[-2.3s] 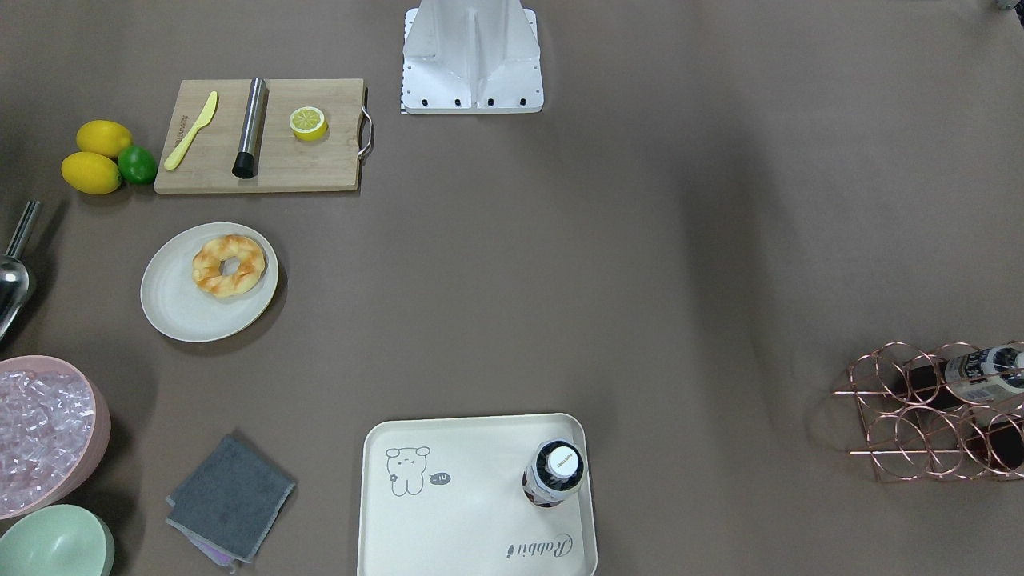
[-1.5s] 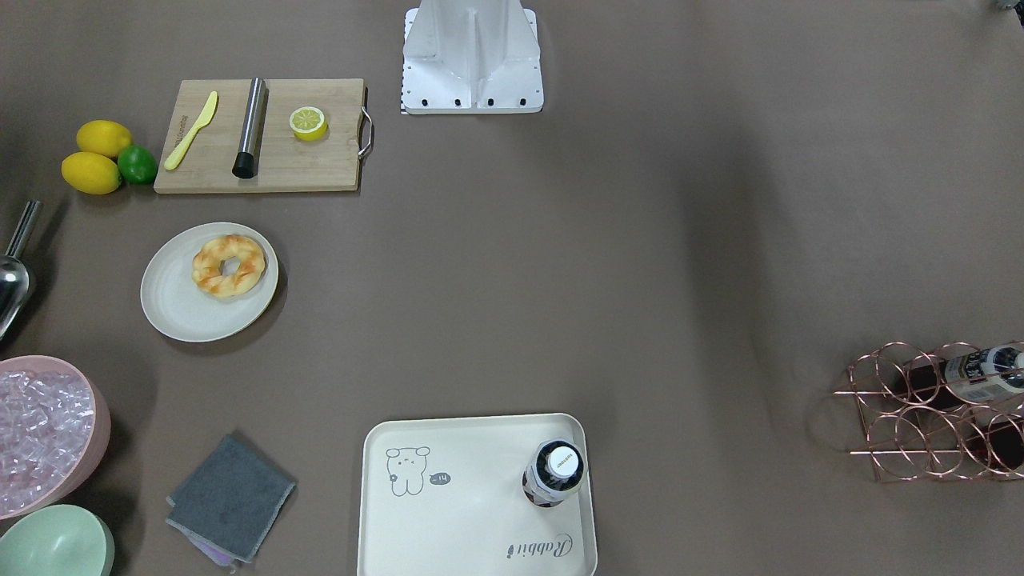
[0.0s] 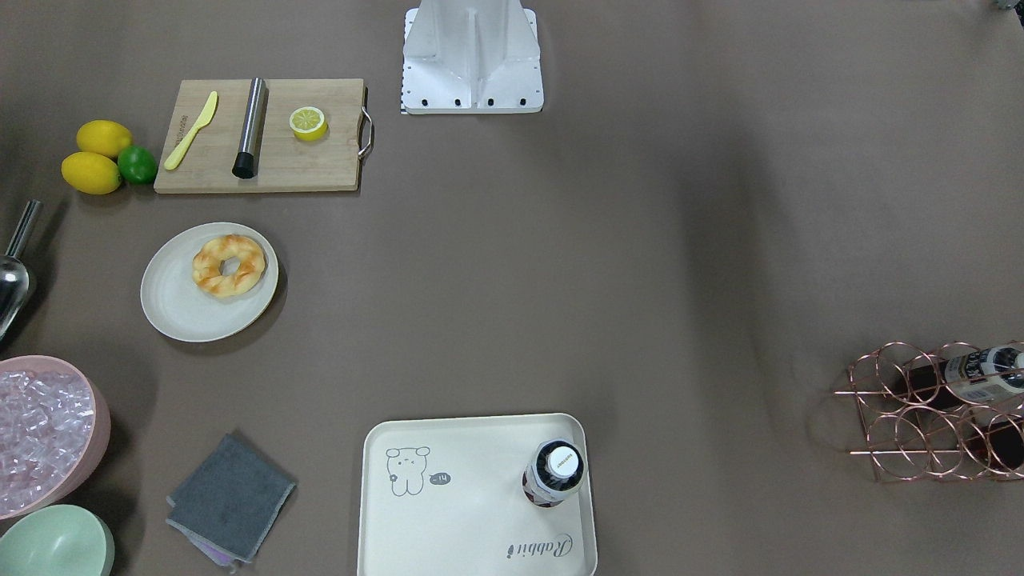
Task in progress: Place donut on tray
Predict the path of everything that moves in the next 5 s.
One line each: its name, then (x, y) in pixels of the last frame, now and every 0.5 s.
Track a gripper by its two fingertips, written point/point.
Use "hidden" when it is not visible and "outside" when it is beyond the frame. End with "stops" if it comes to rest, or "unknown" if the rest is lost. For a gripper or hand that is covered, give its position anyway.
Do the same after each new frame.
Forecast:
black robot gripper: outside outside outside outside outside outside outside outside (78, 246)/(78, 251) (106, 259)/(105, 263) (138, 272)/(134, 277)

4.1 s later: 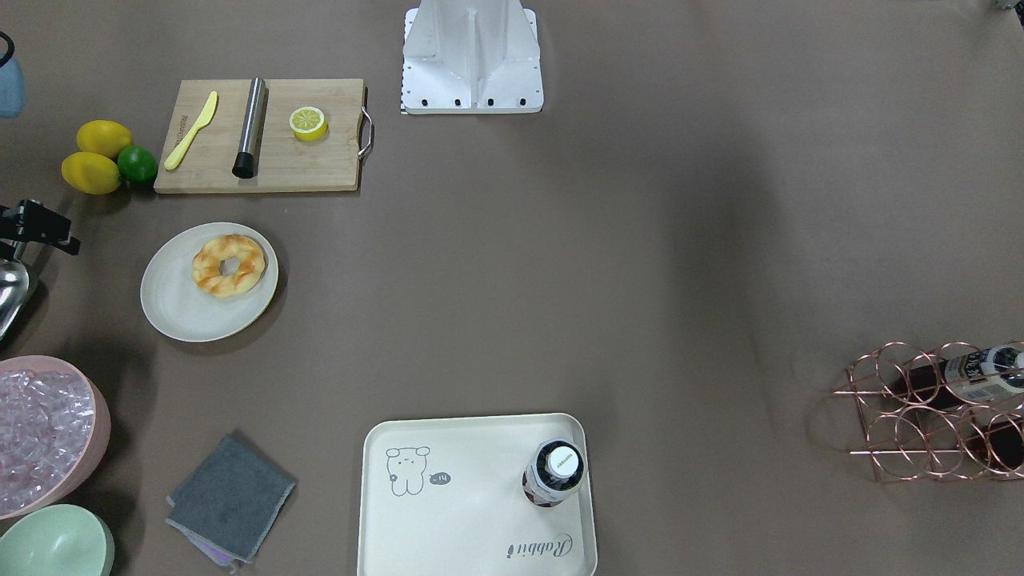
round white plate: (210, 282) (210, 282) (210, 282) (209, 282) (207, 283) (206, 283) (206, 283) (209, 284) (222, 288) (239, 293) (256, 298)
golden donut: (229, 266) (229, 266) (229, 266) (228, 266) (227, 266) (226, 266) (226, 266) (228, 267) (241, 271) (258, 275) (275, 280)
black robot gripper: (78, 246)/(78, 251) (110, 260)/(108, 265) (141, 274)/(138, 278) (161, 284)/(157, 288) (153, 285)/(151, 289) (151, 286)/(149, 289) (156, 285)/(153, 288) (154, 284)/(152, 288) (164, 287)/(162, 292) (178, 292)/(177, 297) (193, 298)/(191, 303)

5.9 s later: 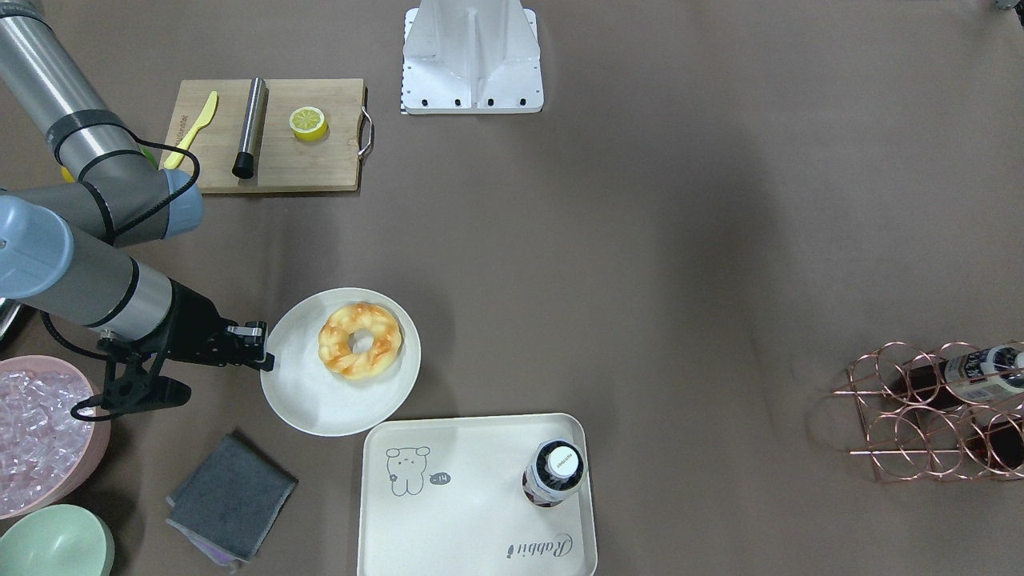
round white plate: (341, 362) (366, 403) (391, 442) (415, 482) (425, 496) (431, 501) (434, 507) stops
golden donut: (360, 341) (385, 380) (409, 419) (433, 458) (443, 472) (449, 480) (455, 488) stops
black robot gripper: (272, 362)/(270, 366) (300, 398)/(297, 404) (327, 430)/(323, 437) (355, 463)/(349, 470) (369, 476)/(363, 483) (378, 482)/(372, 489) (383, 487)/(377, 494) (388, 490)/(382, 497) (393, 489)/(386, 496) (402, 495)/(389, 497) (378, 478)/(363, 477)

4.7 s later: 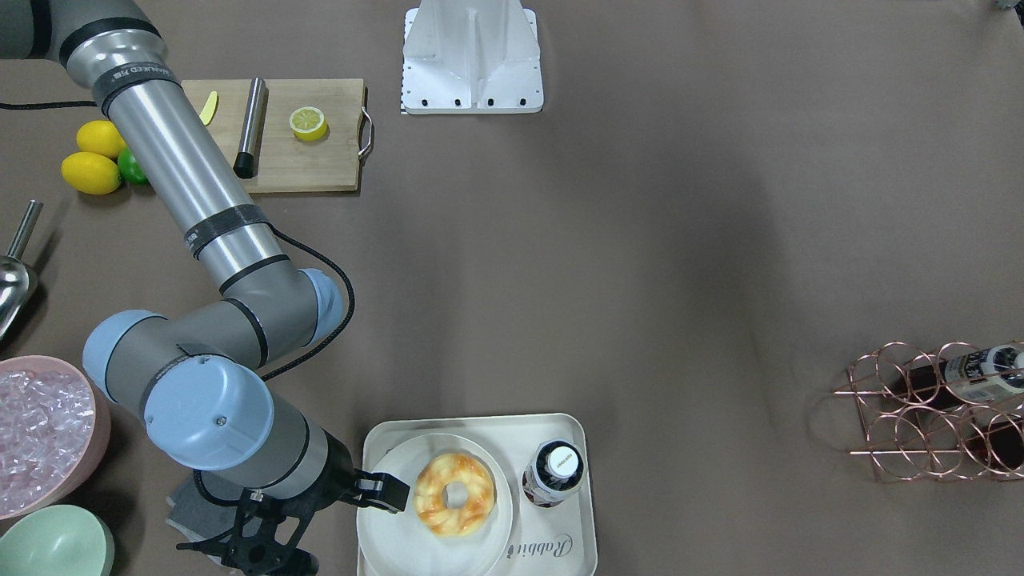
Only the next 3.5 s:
black robot gripper: (406, 498)/(390, 498) (354, 461)/(341, 459) (302, 424)/(291, 421) (266, 398)/(256, 394) outside outside outside outside

